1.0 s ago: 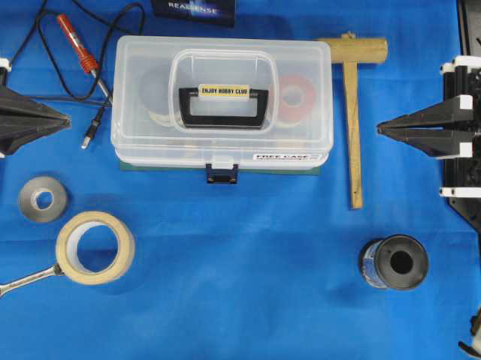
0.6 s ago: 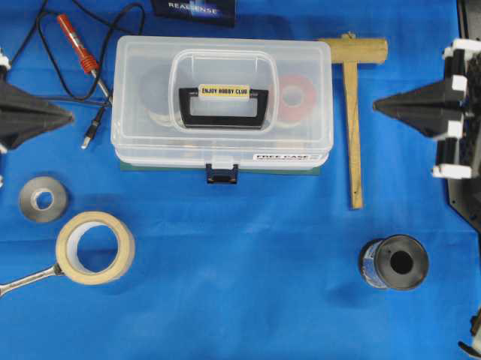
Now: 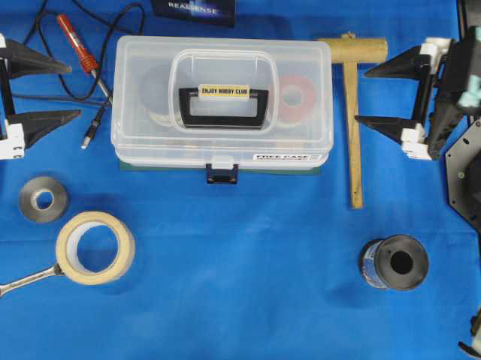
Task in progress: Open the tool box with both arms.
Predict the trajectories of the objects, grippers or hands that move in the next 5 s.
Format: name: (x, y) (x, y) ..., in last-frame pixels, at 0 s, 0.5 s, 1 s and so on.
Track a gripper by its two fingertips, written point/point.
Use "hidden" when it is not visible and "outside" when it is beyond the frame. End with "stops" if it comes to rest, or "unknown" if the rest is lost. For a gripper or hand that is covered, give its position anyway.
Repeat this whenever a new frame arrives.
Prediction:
clear plastic tool box: (222, 103) (222, 103) (222, 103) (222, 101) (221, 97) (221, 94) (222, 89) (222, 85) (223, 81) stops
robot's left gripper: (69, 64)/(82, 119) (91, 73)/(104, 124) (109, 82)/(121, 132) (108, 79)/(120, 129) (98, 54)/(112, 108) (92, 39)/(110, 94) (88, 13)/(111, 67) outside/(115, 38) outside/(122, 4) outside outside
robot's right gripper: (357, 120)/(371, 69) (342, 124)/(357, 77) (326, 126)/(340, 78) (325, 125)/(338, 77) (328, 116)/(342, 65) (330, 105)/(345, 53) (333, 79)/(353, 28) (335, 50)/(360, 1) (331, 12)/outside outside outside

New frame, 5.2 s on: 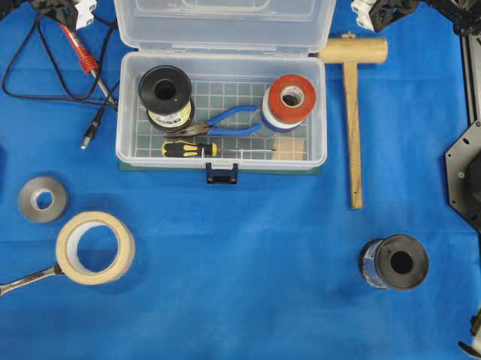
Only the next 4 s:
robot's left gripper: outside outside outside outside/(97, 43) (91, 89)/(94, 148) (71, 99)/(71, 159) (53, 105)/(52, 164) stops
robot's right gripper: outside outside outside (341, 62)/(365, 14) (333, 167)/(335, 110) (364, 173)/(363, 115) (388, 165)/(390, 110) stops

